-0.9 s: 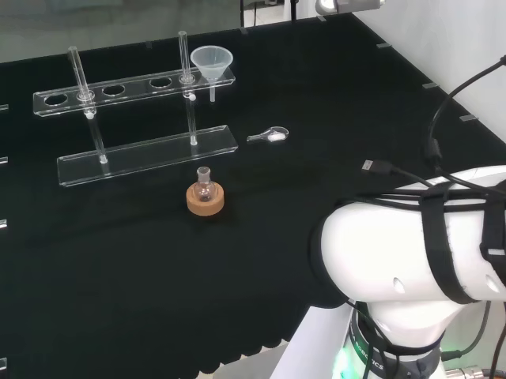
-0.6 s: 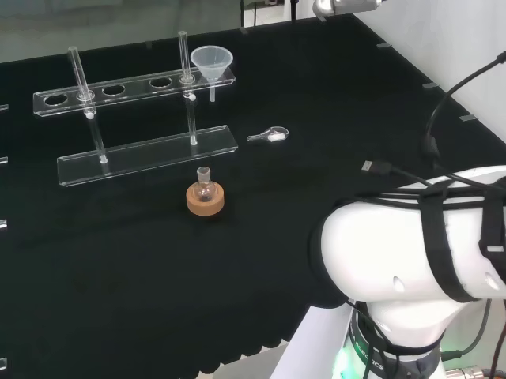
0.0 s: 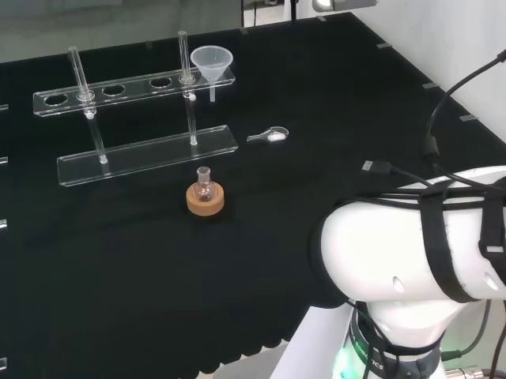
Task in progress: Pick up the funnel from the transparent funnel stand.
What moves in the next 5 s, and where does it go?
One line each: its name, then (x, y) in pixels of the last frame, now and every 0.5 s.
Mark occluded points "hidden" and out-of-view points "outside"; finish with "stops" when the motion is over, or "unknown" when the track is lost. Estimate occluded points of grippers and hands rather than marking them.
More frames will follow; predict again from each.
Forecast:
robot's hand: outside outside outside outside outside (195, 25) (193, 43) (196, 50) (200, 58) (200, 60) (204, 65)

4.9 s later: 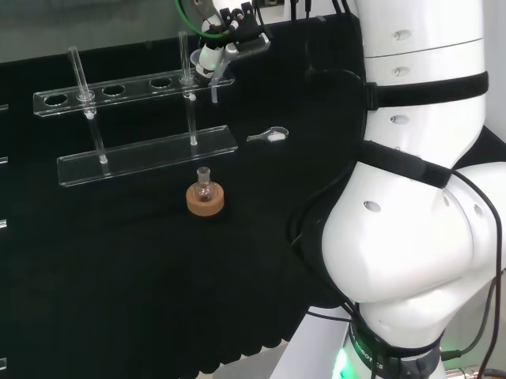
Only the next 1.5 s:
translucent plastic funnel: (212, 66) (212, 50) (212, 33) (214, 22)
robot's hand: (203, 65) (216, 62) (214, 31) (219, 20)

